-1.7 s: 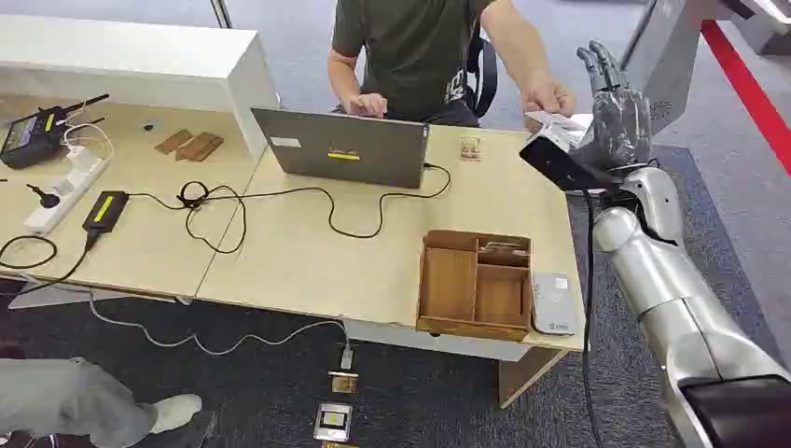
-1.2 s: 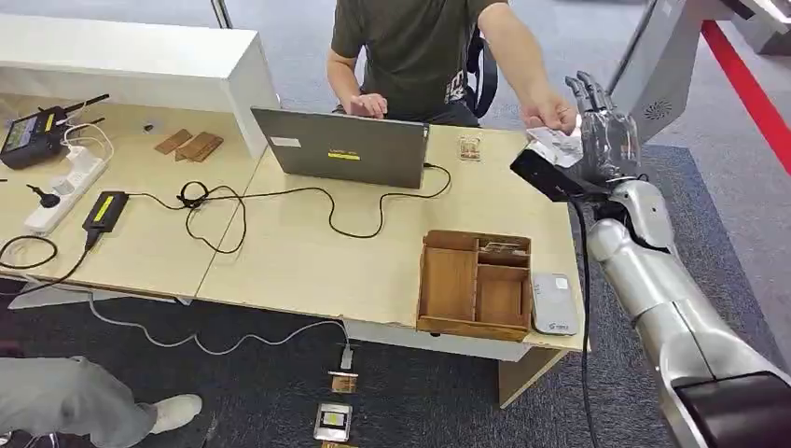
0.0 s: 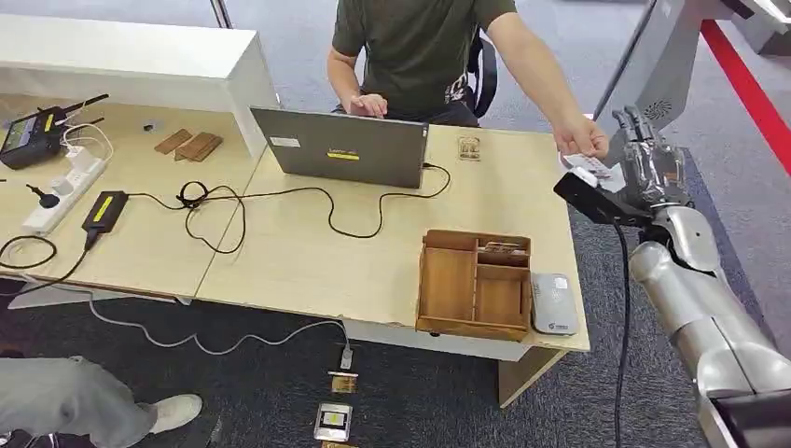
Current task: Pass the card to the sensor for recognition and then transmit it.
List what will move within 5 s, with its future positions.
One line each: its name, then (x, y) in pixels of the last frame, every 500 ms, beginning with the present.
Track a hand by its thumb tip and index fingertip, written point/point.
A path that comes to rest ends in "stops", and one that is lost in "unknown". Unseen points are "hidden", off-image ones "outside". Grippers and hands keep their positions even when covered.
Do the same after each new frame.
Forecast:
white printed card: (590, 168) (604, 174) (608, 186) (596, 209) (586, 232) (587, 254) (590, 276) (597, 296) (602, 311) (607, 317) (620, 271)
robot hand: (590, 181)/(615, 114) (604, 181)/(610, 148) (607, 190)/(601, 178) (593, 213)/(588, 201) (581, 236)/(578, 224) (584, 256)/(579, 245) (587, 276)/(582, 265) (593, 297)/(588, 287) (599, 312)/(594, 302) (604, 318)/(599, 308) (617, 272)/(612, 262)
human hand on the right: (588, 152)/(599, 156) (594, 160)/(603, 164) (579, 164)/(586, 170) (532, 163)/(540, 170) (495, 162)/(503, 170) stops

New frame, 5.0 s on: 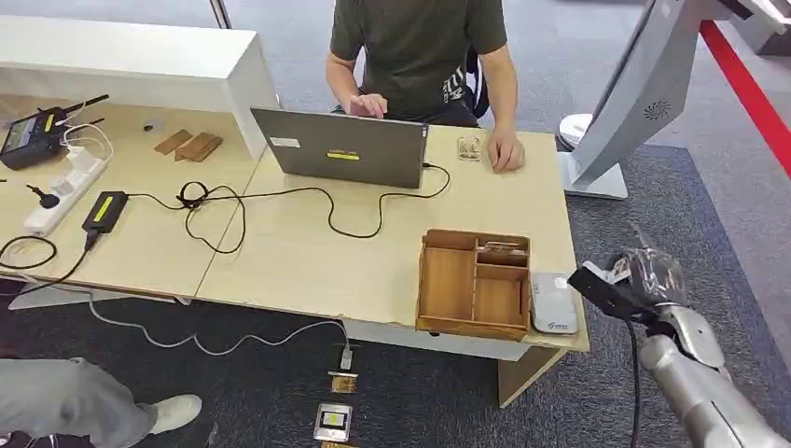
white printed card: (620, 271) (597, 232) (565, 215) (561, 224) (544, 213) (520, 196) (497, 179) (523, 177) (550, 177) (510, 134) (507, 145)
robot hand: (617, 272)/(612, 262) (594, 233)/(587, 223) (562, 216)/(554, 207) (558, 225)/(549, 217) (541, 214)/(532, 205) (518, 196)/(509, 187) (496, 178)/(486, 170) (522, 179)/(514, 170) (551, 181)/(543, 172) (541, 202)/(554, 143) (553, 195)/(575, 132)
human hand on the right: (493, 161)/(499, 170) (491, 161)/(498, 170) (490, 155)/(495, 166) (481, 148)/(487, 158) (475, 150)/(484, 159) (469, 153)/(482, 164) (463, 156)/(480, 168) (496, 165)/(506, 175) (536, 171)/(544, 177) (505, 129)/(513, 131) (494, 131)/(503, 134)

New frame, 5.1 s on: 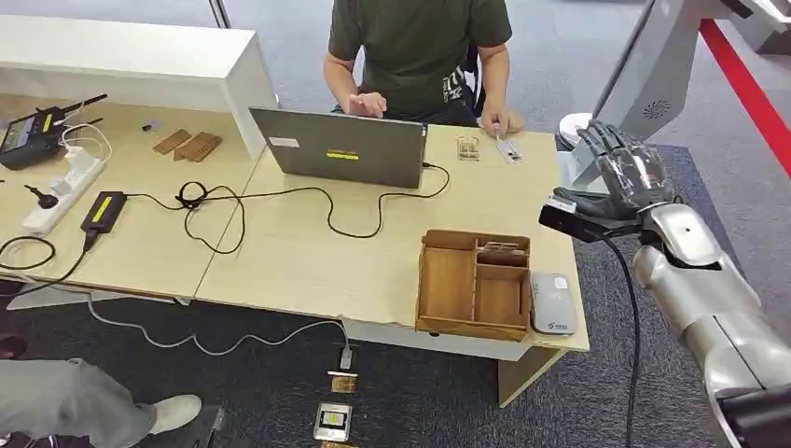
white printed card: (508, 150) (502, 146) hidden (494, 144) stops
robot hand: (556, 192)/(580, 131) (557, 183)/(581, 125) (561, 181)/(584, 124) (557, 197)/(575, 143) (549, 217)/(557, 160) (545, 217)/(546, 154) (542, 207)/(540, 138) (543, 199)/(536, 128) (551, 194)/(535, 125) (552, 223)/(531, 154) (547, 253)/(516, 185)
human hand on the left: (373, 106)/(381, 116) (373, 106)/(381, 116) (373, 106)/(381, 116) (373, 106)/(381, 116) (373, 106)/(381, 116) (378, 103)/(386, 108) (387, 98)/(395, 93) (396, 78)/(405, 74) (405, 33)/(418, 47) (408, 15)/(417, 29) (402, 5)/(413, 13)
human hand on the right: (493, 134)/(502, 137) (492, 135)/(502, 158) (471, 128)/(482, 152) (455, 132)/(466, 152) (448, 132)/(457, 151) (458, 133)/(467, 153) (475, 139)/(486, 159) (461, 114)/(466, 131) (398, 40)/(384, 53) (401, 17)/(386, 31) (401, 6)/(387, 13)

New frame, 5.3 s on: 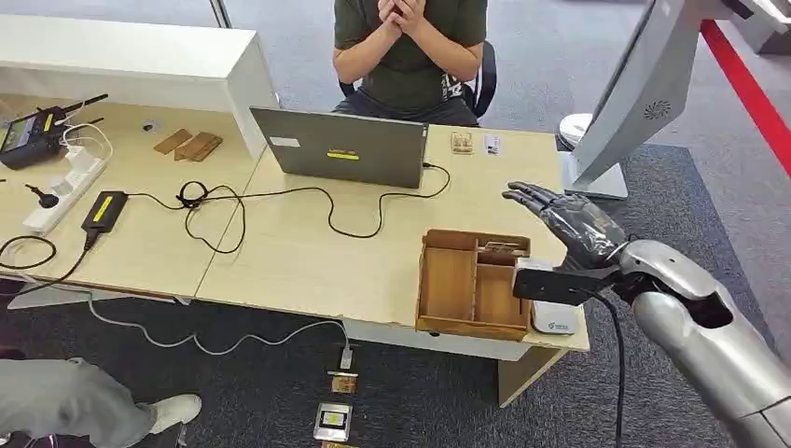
robot hand: (539, 262)/(503, 194) (504, 275)/(461, 203) (498, 264)/(461, 195) (505, 253)/(476, 192) (510, 252)/(484, 196) (512, 252)/(486, 199) (509, 254)/(483, 202) (509, 254)/(484, 203) (509, 257)/(484, 208) (510, 259)/(486, 212) (511, 259)/(488, 216)
human hand on the left: (395, 0)/(408, 0) (400, 0)/(410, 0) (401, 0)/(407, 0) (399, 0)/(406, 0) (385, 0)/(385, 0) (381, 0)/(379, 0) (403, 0)/(415, 2) stops
human hand on the right: (403, 0)/(391, 0) (409, 0)/(398, 0) (411, 0)/(402, 0) (410, 0)/(401, 0) (423, 0)/(421, 0) (426, 0)/(428, 0) (403, 0)/(391, 1) stops

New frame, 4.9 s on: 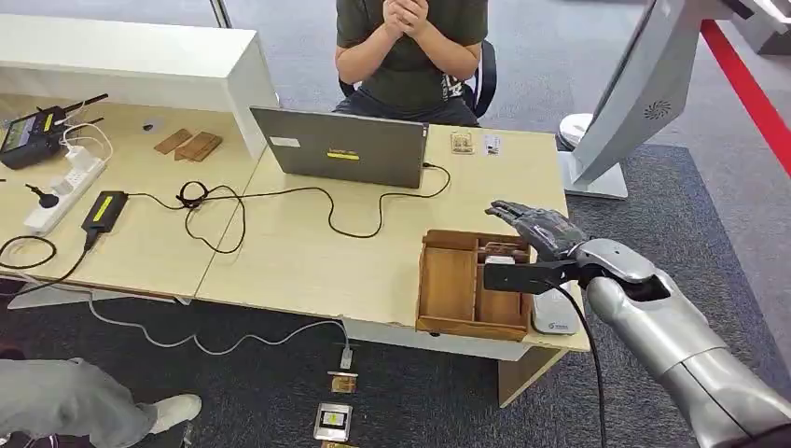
thin pale card: (502, 249) (505, 254) (509, 258) (515, 262) (535, 231) (541, 215) (522, 182) (505, 171) (510, 167) (510, 163) (507, 145)
wooden desk organizer: (475, 285) (479, 295) (484, 304) (491, 309) stops
robot hand: (510, 259)/(486, 212) (511, 261)/(495, 235) (513, 262)/(505, 254) (520, 262)/(514, 255) (541, 219)/(531, 222) (549, 197)/(540, 202) (529, 164)/(520, 169) (514, 153)/(504, 158) (517, 150)/(508, 155) (515, 155)/(504, 154) (508, 171)/(496, 145)
human hand on the left: (403, 0)/(417, 0) (401, 0)/(414, 0) (399, 0)/(412, 0) (399, 0)/(412, 0) (399, 0)/(413, 0) (400, 0)/(414, 1) (398, 1)/(412, 7) (384, 78)/(385, 89) (375, 101)/(375, 113) stops
human hand on the right: (402, 0)/(389, 0) (400, 0)/(387, 0) (398, 0)/(384, 0) (398, 0)/(384, 0) (399, 0)/(386, 0) (399, 0)/(387, 1) (398, 0)/(386, 7) (428, 39)/(425, 48) (477, 134)/(491, 139) (493, 153)/(509, 158) (499, 134)/(508, 145)

